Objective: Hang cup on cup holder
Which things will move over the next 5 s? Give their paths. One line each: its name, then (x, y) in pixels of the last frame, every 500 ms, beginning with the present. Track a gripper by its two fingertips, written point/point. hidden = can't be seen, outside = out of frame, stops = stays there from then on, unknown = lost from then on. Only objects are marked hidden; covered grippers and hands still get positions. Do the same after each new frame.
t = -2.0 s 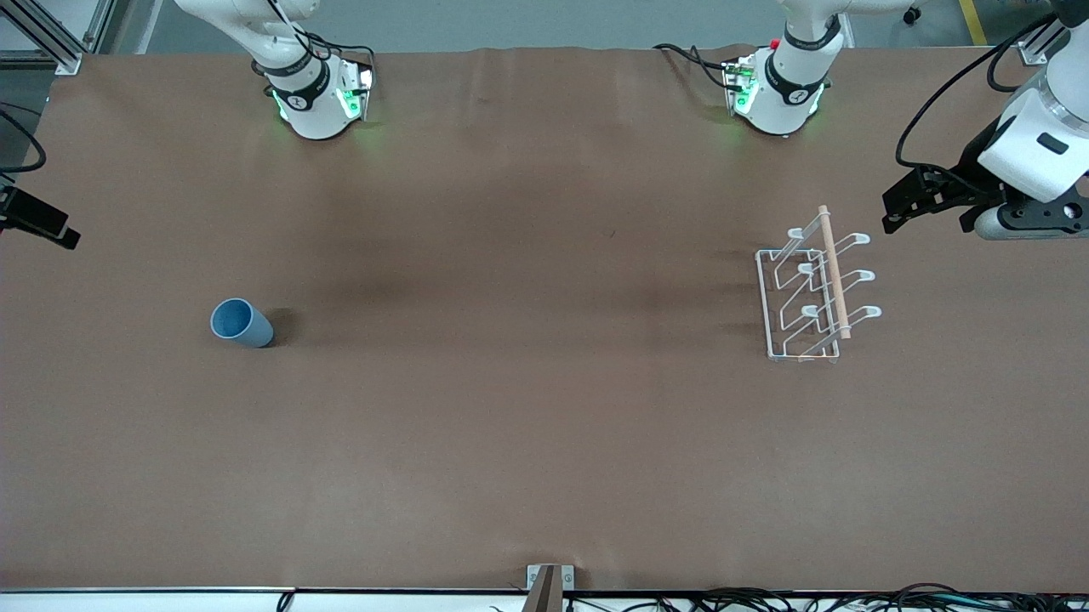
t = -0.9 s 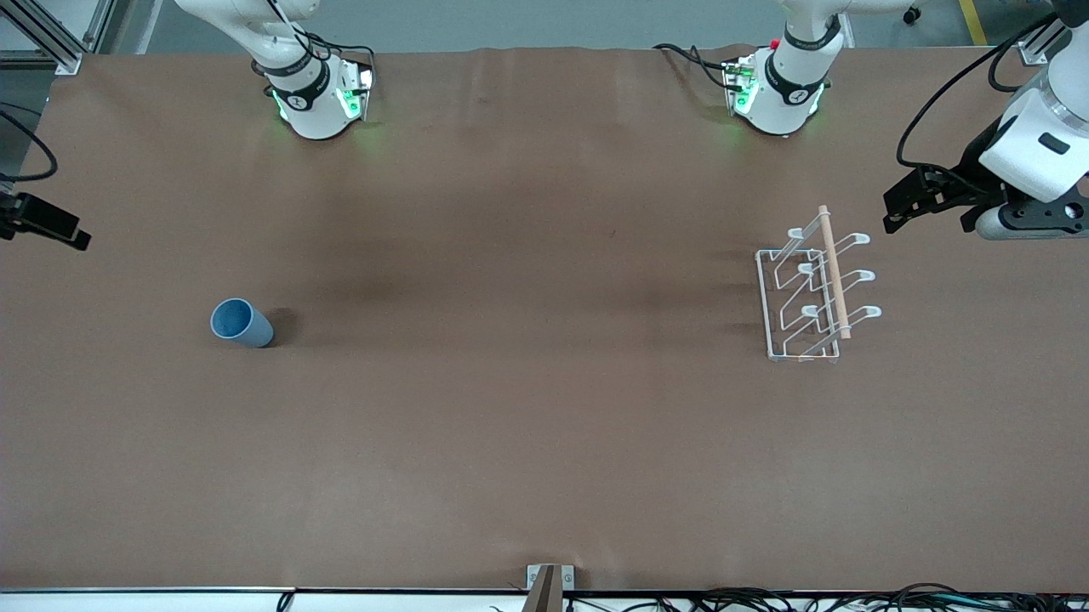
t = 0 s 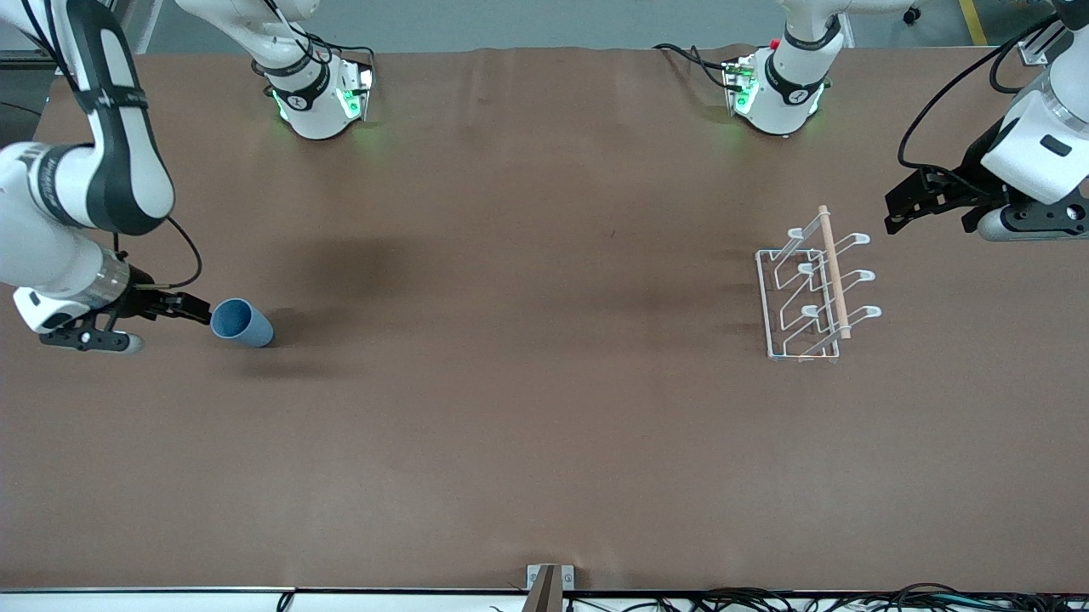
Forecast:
blue cup: (242, 323) (242, 323) (243, 323) (243, 323) (239, 323) (272, 325) (368, 297) (450, 263) (496, 240) (511, 239) (515, 238)
robot's left gripper: (891, 229)/(961, 226) (890, 229)/(961, 227) (890, 229)/(960, 227) (890, 229)/(960, 227) (890, 229)/(960, 227) (889, 230)/(959, 228) (887, 230)/(958, 230) (874, 224)/(946, 236) (821, 212)/(881, 249) (736, 204)/(780, 254) (659, 201)/(686, 255)
robot's right gripper: (155, 314)/(204, 319) (179, 326)/(226, 327) (188, 329)/(229, 330) (208, 330)/(224, 330) (213, 323)/(216, 323) (255, 324)/(257, 324) (352, 300)/(353, 300) (438, 269)/(438, 268) (489, 245)/(489, 244) (507, 247)/(507, 246) (511, 245)/(511, 244)

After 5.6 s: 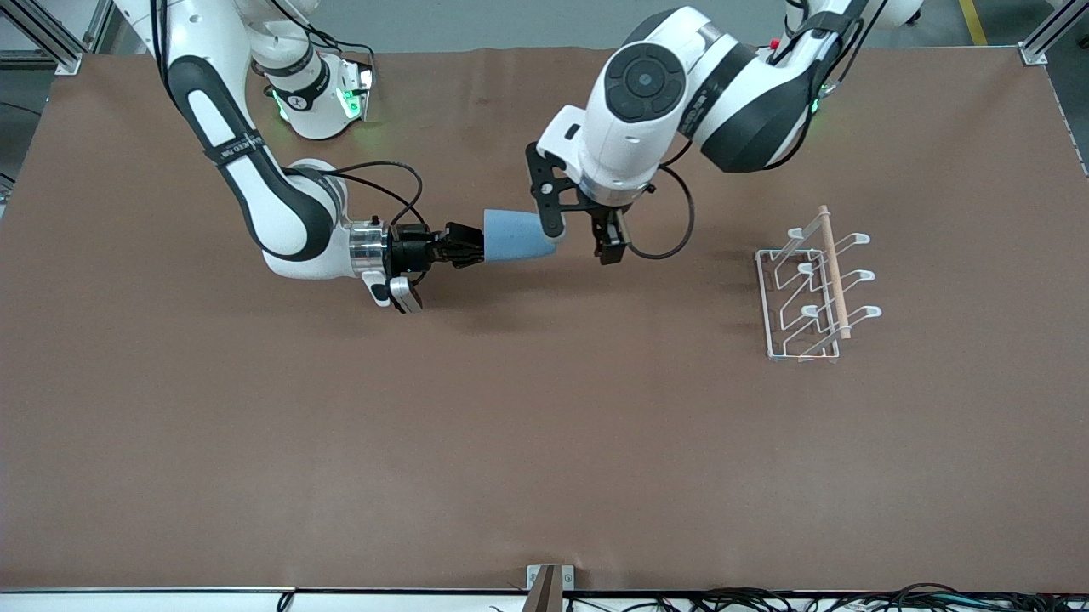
blue cup: (519, 236) (519, 236) (519, 236) (518, 237) (514, 238) (514, 238) (525, 243) (558, 251) (654, 243) (741, 249) (800, 266)
robot's left gripper: (587, 198)/(601, 252) (554, 207)/(565, 260) (536, 206)/(544, 258) (523, 215)/(531, 266) (519, 223)/(527, 264) (519, 224)/(527, 264) (526, 229)/(534, 270) (560, 234)/(568, 275) (661, 225)/(674, 265) (753, 226)/(770, 266) (816, 244)/(835, 285)
robot's right gripper: (511, 245)/(511, 244) (511, 245)/(511, 244) (511, 245)/(511, 244) (511, 245)/(511, 244) (510, 247)/(510, 246) (510, 247)/(510, 245) (504, 255)/(503, 237) (466, 278)/(461, 257) (353, 305)/(363, 280) (246, 312)/(277, 293) (92, 309)/(154, 302)

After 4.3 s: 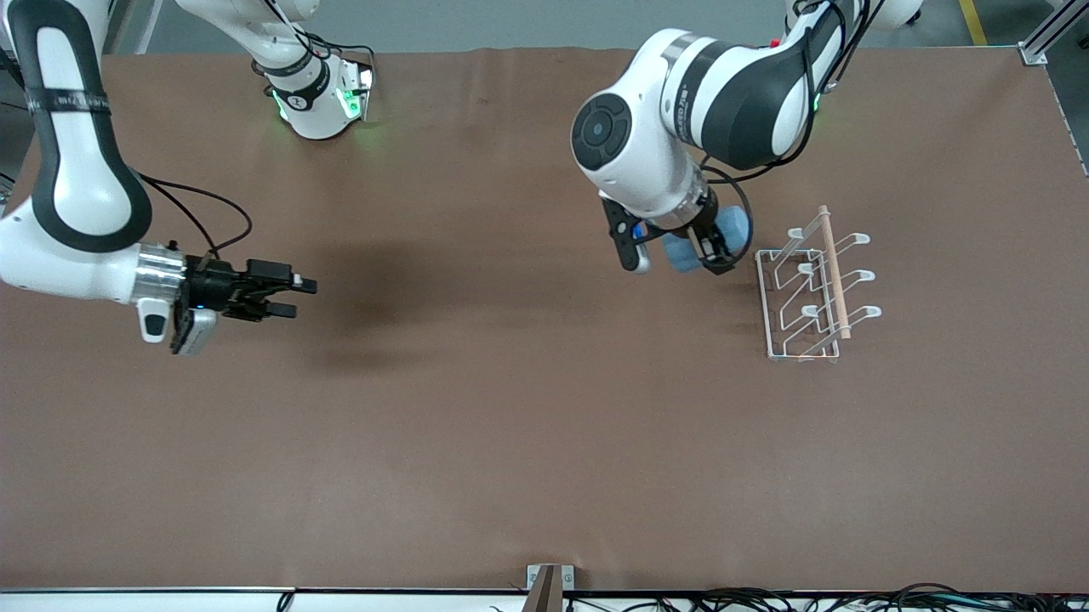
blue cup: (704, 240) (780, 258) (817, 273) (837, 289) (833, 301) (821, 306) (807, 313) (793, 320) stops
robot's left gripper: (712, 219)/(728, 259) (788, 236)/(807, 276) (835, 254)/(853, 295) (846, 273)/(858, 313) (844, 285)/(853, 325) (836, 285)/(844, 325) (833, 285)/(842, 324) (831, 281)/(844, 325) (834, 277)/(864, 320) (833, 271)/(892, 301) (862, 245)/(938, 261)
robot's right gripper: (296, 310)/(315, 288) (166, 314)/(214, 303) (14, 288)/(89, 285) outside/(62, 241) (4, 223)/(74, 234) (6, 224)/(77, 233) (6, 224)/(77, 233) (4, 224)/(75, 233) stops

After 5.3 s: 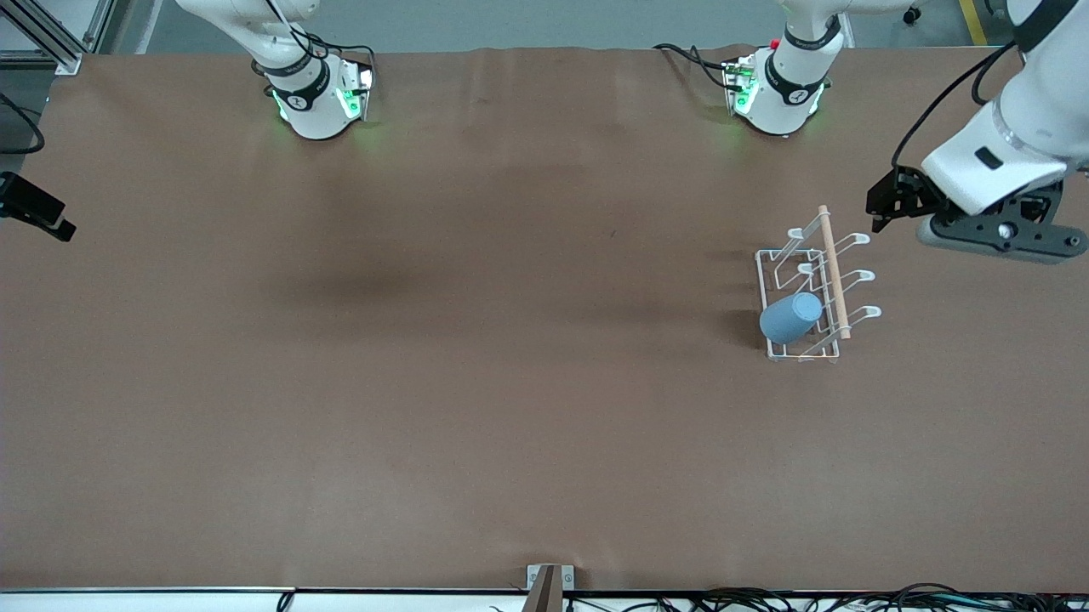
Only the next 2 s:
robot's left gripper: (877, 228)/(954, 240) (871, 194)/(945, 200) (880, 203)/(954, 206) (897, 224)/(973, 227) (910, 217)/(985, 217)

